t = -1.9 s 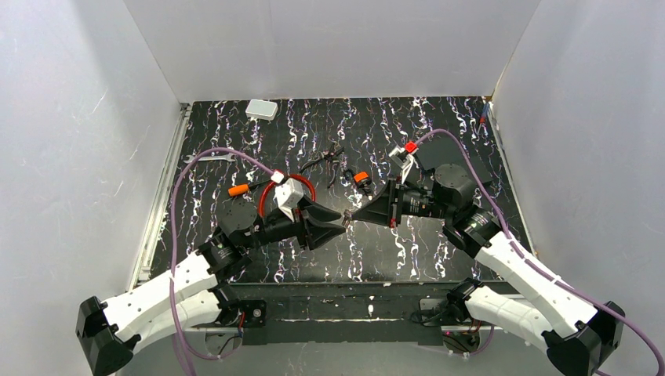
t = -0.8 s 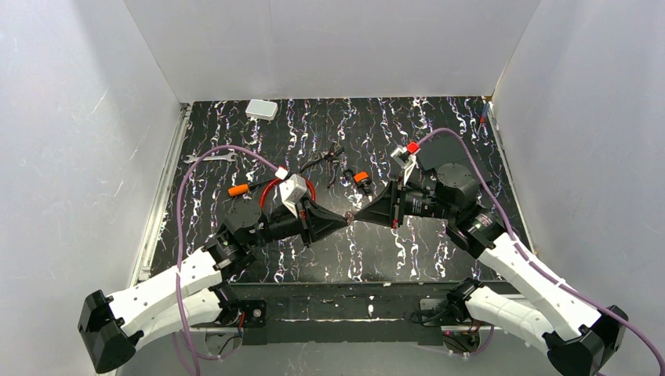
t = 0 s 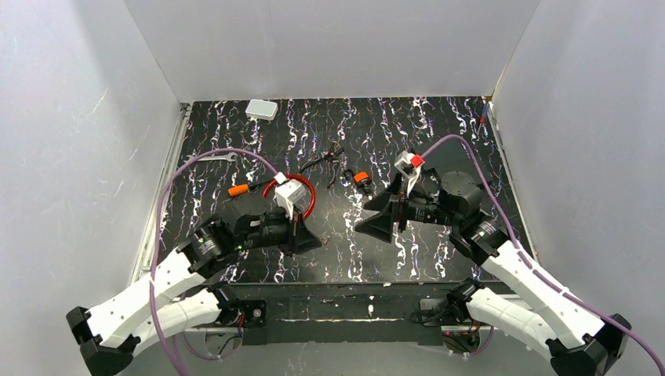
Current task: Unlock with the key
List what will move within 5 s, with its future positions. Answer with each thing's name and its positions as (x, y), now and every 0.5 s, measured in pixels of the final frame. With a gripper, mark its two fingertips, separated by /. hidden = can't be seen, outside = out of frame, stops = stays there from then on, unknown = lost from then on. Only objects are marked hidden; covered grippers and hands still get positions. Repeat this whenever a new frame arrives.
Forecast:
small metal keys on a ring: (323, 242) (319, 254) (317, 260) (317, 263) (317, 264) (325, 265) (337, 264) (350, 263) (359, 261) stops
red cable lock: (288, 199) (288, 199) (288, 199) (288, 199) (288, 199) (286, 201) (282, 207) (278, 212) (274, 218) (277, 226) (303, 226)
left gripper: (321, 242)/(320, 246) (316, 255)/(314, 259) (314, 262)/(312, 265) (315, 263)/(313, 266) (315, 263)/(313, 266) (314, 257)/(311, 265) (308, 241)/(304, 248) (303, 225)/(297, 231) (299, 214)/(292, 219) (308, 218)/(299, 222) (328, 209)/(317, 224)
right gripper: (363, 207)/(354, 228) (336, 232)/(336, 250) (321, 248)/(323, 261) (317, 257)/(318, 264) (316, 259)/(317, 263) (324, 258)/(325, 262) (336, 257)/(337, 261) (348, 256)/(349, 260) (357, 255)/(358, 258) stops

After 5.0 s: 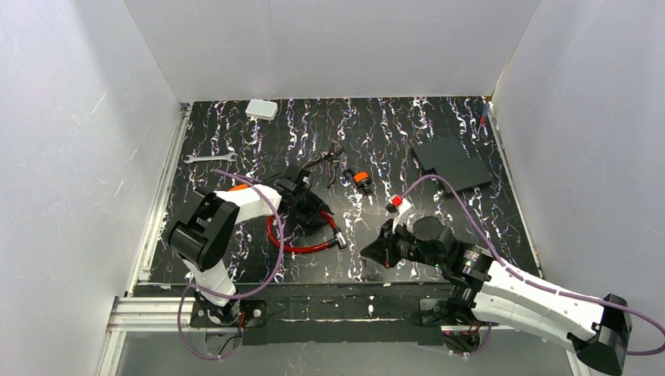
small metal keys on a ring: (362, 258) (363, 255) (366, 254) (372, 257) (373, 258) (375, 259) (374, 255) (373, 249) (372, 243) (369, 237) (369, 236)
red cable lock: (303, 226) (303, 226) (303, 226) (303, 226) (303, 226) (303, 226) (310, 232) (319, 239) (328, 246) (329, 243) (329, 240)
left gripper: (328, 211)/(317, 225) (322, 175)/(319, 202) (326, 185)/(313, 210) (329, 220)/(306, 228) (333, 224)/(315, 229) (337, 228)/(324, 230) (337, 226)/(328, 229) (337, 222)/(331, 226) (337, 218)/(334, 223) (338, 215)/(335, 221) (337, 211)/(335, 217)
right gripper: (359, 251)/(361, 254) (361, 249)/(362, 252) (364, 248)/(365, 251) (370, 250)/(371, 254) (372, 252)/(373, 255) (374, 253)/(375, 256) (374, 249)/(375, 252) (373, 244)/(374, 247) (372, 238)/(373, 241) (369, 230)/(370, 234) (367, 230)/(368, 233)

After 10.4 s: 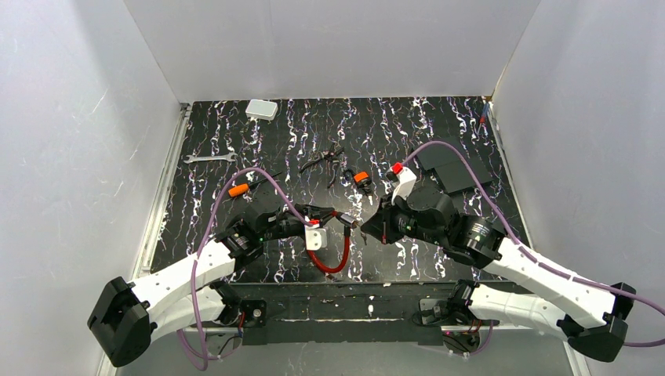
small metal keys on a ring: (363, 232) (361, 231) (359, 230) (358, 229) (357, 228) (354, 227) (351, 224) (349, 224) (349, 226) (350, 229) (353, 230)
right gripper: (359, 225)/(361, 228) (358, 224)/(359, 228) (357, 224)/(358, 227) (356, 223)/(357, 227) (355, 223)/(356, 226) (352, 221)/(353, 224) (349, 217)/(350, 220) (347, 217)/(348, 221) (346, 219)/(347, 224) stops

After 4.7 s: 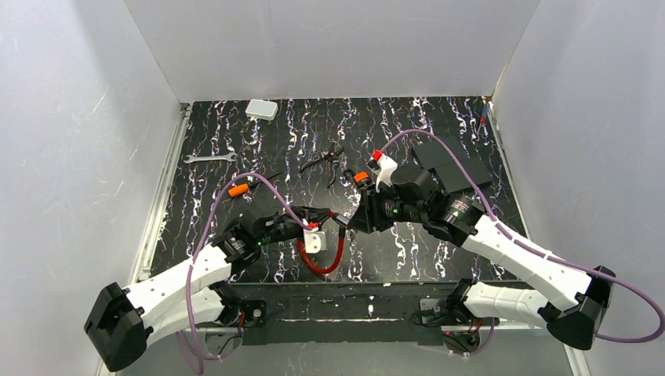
small metal keys on a ring: (351, 230) (355, 231) (359, 231) (357, 229) (354, 228) (351, 225) (344, 216) (334, 202) (327, 195) (328, 196) (336, 195)
red cable lock: (322, 239) (324, 239) (324, 239) (324, 238) (323, 238) (320, 235) (315, 222) (307, 204) (313, 216) stops
left gripper: (330, 210)/(328, 216) (331, 210)/(329, 216) (331, 210)/(329, 216) (330, 209)/(328, 215) (329, 208)/(327, 214) (326, 205)/(324, 211) (316, 193)/(317, 200) (302, 179)/(307, 184) (293, 173)/(299, 178) stops
right gripper: (347, 222)/(348, 228) (349, 223)/(350, 229) (356, 225)/(357, 231) (355, 224)/(356, 228) (354, 223)/(355, 226) (350, 220)/(351, 223) (343, 210)/(344, 213) (334, 195)/(335, 198) (326, 187)/(327, 190) (328, 187)/(329, 190) (333, 185)/(336, 193)

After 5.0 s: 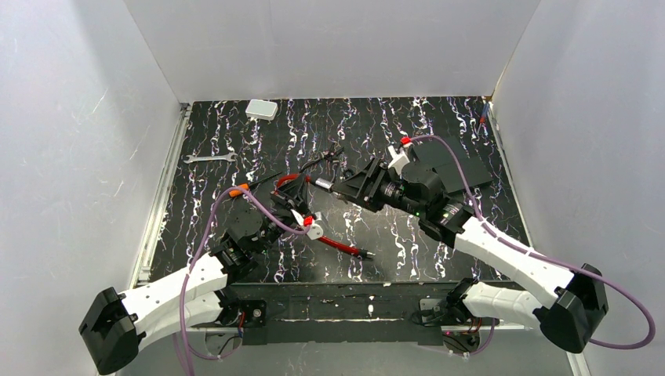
red cable lock: (315, 217) (316, 218) (316, 218) (321, 215) (339, 206) (346, 214) (314, 234) (307, 222) (297, 207) (297, 214) (297, 231)
left gripper: (298, 175)/(304, 179) (304, 177)/(310, 181) (304, 177)/(311, 181) (305, 176)/(314, 186) (307, 173)/(323, 200) (289, 171)/(327, 190) (274, 172)/(323, 212) (271, 170)/(324, 210) stops
right gripper: (334, 185)/(337, 193) (334, 186)/(339, 194) (325, 188)/(330, 195) (331, 181)/(334, 186) (364, 167)/(367, 173) (392, 192)/(394, 197) (381, 224)/(383, 229) (368, 196)/(370, 201) (352, 152)/(353, 158) (351, 166)/(354, 172) (363, 209)/(365, 216)

